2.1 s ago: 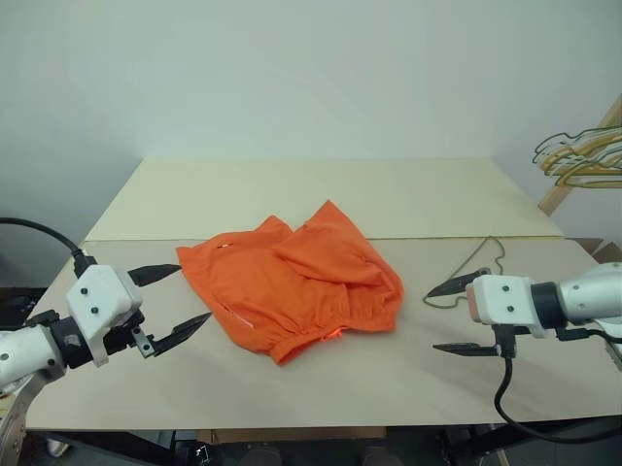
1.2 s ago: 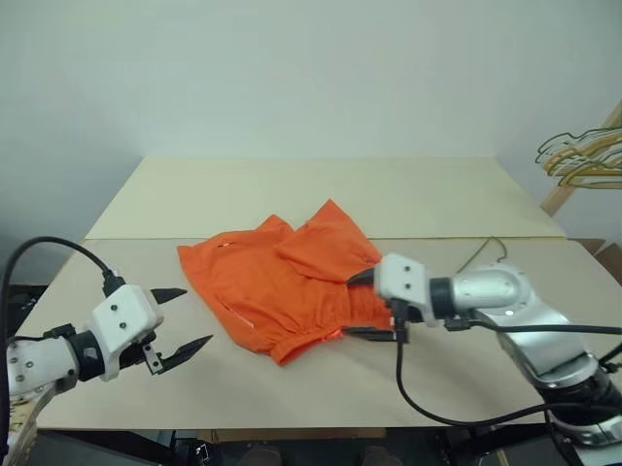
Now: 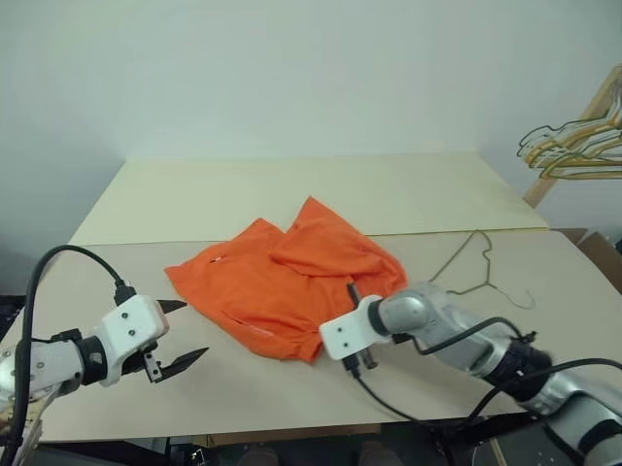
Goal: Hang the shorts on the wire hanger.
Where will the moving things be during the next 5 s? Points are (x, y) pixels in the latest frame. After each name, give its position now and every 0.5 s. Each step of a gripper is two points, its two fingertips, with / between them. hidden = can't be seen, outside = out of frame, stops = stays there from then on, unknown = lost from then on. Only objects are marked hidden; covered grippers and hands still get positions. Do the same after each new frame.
orange shorts: (290, 282) (317, 285) (318, 285) (318, 286) (321, 290) (325, 296) (325, 297) (319, 288) (311, 243) (277, 131) (274, 279)
green wire hanger: (466, 273) (466, 273) (466, 273) (466, 273) (465, 273) (462, 272) (459, 271) (455, 269) (463, 272) (447, 260) (451, 265)
left gripper: (188, 304)/(209, 348) (189, 301)/(209, 346) (190, 304)/(209, 349) (193, 300)/(211, 343) (197, 303)/(210, 345) (217, 309)/(218, 348) (226, 320)/(223, 338) (218, 317)/(219, 323) (236, 219)/(235, 224) (149, 107)/(151, 120) (184, 350)/(184, 356)
right gripper: (330, 333)/(330, 339) (383, 315)/(387, 321) (367, 309)/(370, 356) (364, 330)/(366, 366) (381, 349)/(381, 355) (394, 354)/(394, 360) (391, 354)/(391, 360) (385, 326)/(385, 332) (377, 216)/(377, 221) (381, 102)/(379, 109) (359, 293)/(362, 300)

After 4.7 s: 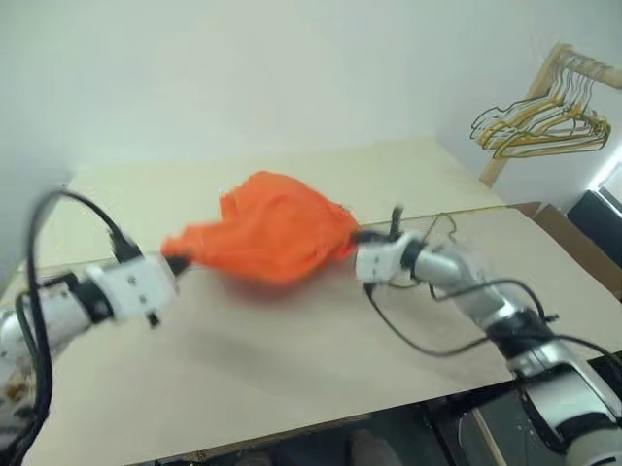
orange shorts: (272, 229) (275, 312) (272, 320) (273, 323) (271, 322) (267, 323) (265, 325) (263, 327) (262, 328) (266, 325) (270, 323)
green wire hanger: (435, 258) (461, 270) (459, 269) (462, 269) (462, 268) (462, 270) (466, 274) (466, 276) (458, 277) (413, 237) (358, 189)
left gripper: (189, 258)/(188, 263) (182, 412)/(182, 417) (189, 401)/(180, 445) (217, 332)/(219, 390) (241, 274)/(252, 327) (257, 262)/(269, 314) (275, 258)/(288, 314) (287, 264)/(300, 322) (289, 268)/(302, 326) (288, 239)/(313, 269) (290, 201)/(319, 200)
right gripper: (352, 235)/(352, 241) (363, 331)/(369, 339) (365, 330)/(381, 363) (388, 289)/(386, 319) (409, 275)/(392, 299) (422, 281)/(406, 303) (438, 277)/(424, 292) (437, 283)/(429, 290) (434, 290)/(432, 293) (408, 266)/(407, 270) (363, 239)/(362, 243)

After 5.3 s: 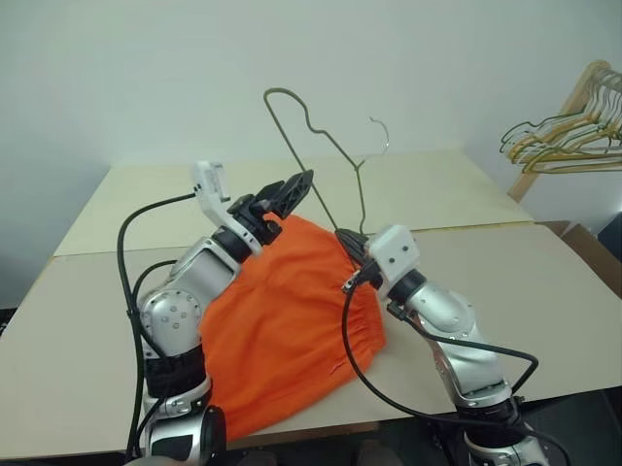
green wire hanger: (330, 171) (326, 181) (305, 166) (289, 163) (291, 177) (289, 172) (330, 141) (403, 229) (455, 310) (440, 323) (429, 319)
left gripper: (292, 183)/(314, 170) (307, 164)/(311, 164) (282, 149)/(286, 151) (262, 150)/(266, 154) (254, 168)/(257, 172) (250, 162)/(254, 166) (272, 208)/(288, 240) (281, 250)/(293, 288) (293, 276)/(300, 323) (290, 283)/(298, 330) (285, 291)/(294, 336)
right gripper: (337, 229)/(335, 233) (337, 234)/(333, 237) (350, 239)/(337, 254) (344, 255)/(332, 276) (323, 277)/(322, 295) (317, 286)/(316, 291) (328, 261)/(327, 265) (407, 317)/(406, 321) (467, 374)/(467, 379) (458, 384)/(458, 389) (449, 384)/(450, 388)

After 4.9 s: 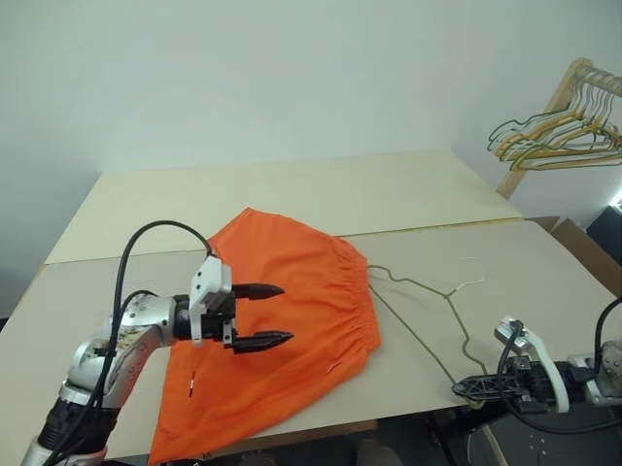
orange shorts: (263, 327) (267, 326) (272, 323) (270, 322) (272, 319) (269, 311) (259, 314) (250, 321) (246, 325) stops
green wire hanger: (432, 321) (415, 309) (397, 297) (382, 285) (371, 272) (354, 244) (325, 236) (303, 246) (294, 249) (290, 245) (283, 233)
left gripper: (285, 290)/(294, 335) (285, 296)/(297, 338) (287, 298)/(300, 340) (291, 299)/(304, 344) (294, 302)/(306, 348) (291, 266)/(304, 312) (272, 154)/(287, 202) (267, 188)/(258, 229) (253, 213)/(248, 233) (242, 221)/(244, 231) (231, 214)/(235, 225)
right gripper: (452, 387)/(453, 391) (437, 369)/(437, 373) (420, 352)/(420, 356) (399, 334)/(399, 339) (383, 317)/(383, 321) (376, 300)/(376, 303) (363, 287)/(363, 291) (349, 288)/(349, 293) (345, 287)/(345, 291) (349, 271)/(344, 285) (360, 236)/(343, 273)

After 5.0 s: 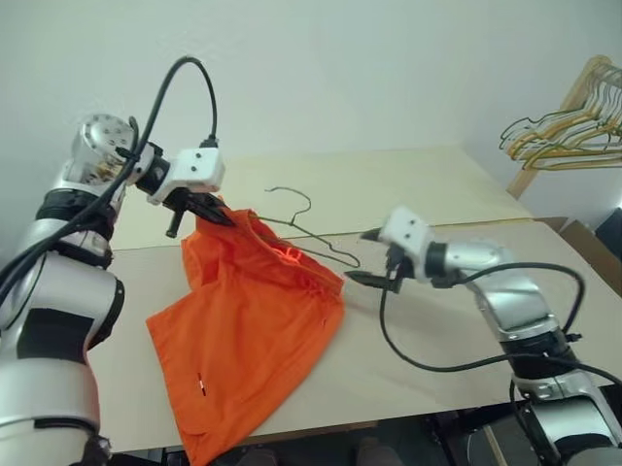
orange shorts: (243, 323) (236, 317) (237, 317) (239, 318) (282, 315) (294, 313) (313, 299) (324, 283) (325, 282) (328, 284) (331, 284)
green wire hanger: (283, 233) (283, 220) (284, 218) (283, 221) (280, 237) (276, 246) (280, 240) (289, 230) (298, 225) (304, 222) (309, 218)
left gripper: (231, 214)/(235, 225) (226, 199)/(229, 211) (226, 197)/(230, 209) (225, 201)/(229, 214) (224, 214)/(227, 226) (221, 220)/(224, 232) (227, 218)/(231, 230) (234, 214)/(238, 224) (243, 211)/(246, 223) (248, 210)/(252, 222) (253, 209)/(257, 221)
right gripper: (360, 236)/(343, 273) (375, 279)/(358, 301) (333, 289)/(319, 303) (329, 292)/(328, 296) (362, 276)/(361, 280) (377, 265)/(376, 270) (375, 230)/(375, 236) (377, 226)/(377, 232) (367, 220)/(366, 233) (361, 217)/(358, 237) (359, 215)/(351, 240)

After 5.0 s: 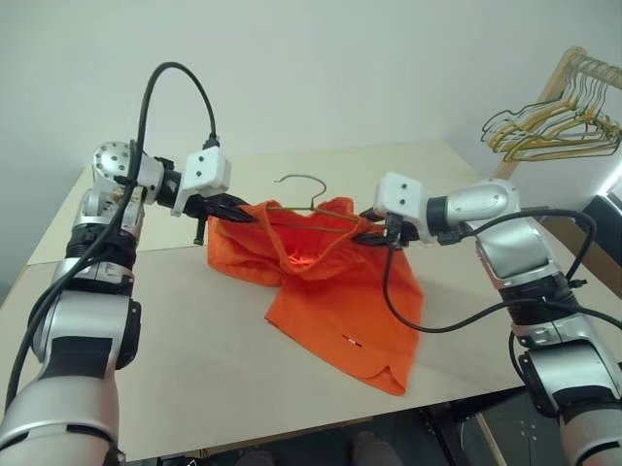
orange shorts: (331, 284) (333, 284) (342, 273) (369, 252) (422, 254) (530, 264) (553, 270) (567, 265) (567, 268) (574, 274) (572, 273)
green wire hanger: (309, 218) (315, 215) (342, 190) (389, 157) (472, 172) (617, 189) hidden hidden hidden hidden hidden
left gripper: (253, 209)/(257, 221) (247, 205)/(252, 223) (222, 172)/(230, 214) (245, 149)/(262, 194) (281, 134)/(313, 170) (327, 160)/(350, 205) (334, 168)/(356, 212) (343, 180)/(364, 224) (342, 187)/(363, 233) stops
right gripper: (359, 215)/(351, 240) (367, 224)/(357, 235) (387, 220)/(385, 225) (422, 197)/(421, 202) (486, 214)/(485, 218) (593, 228)/(593, 233) outside outside outside outside outside

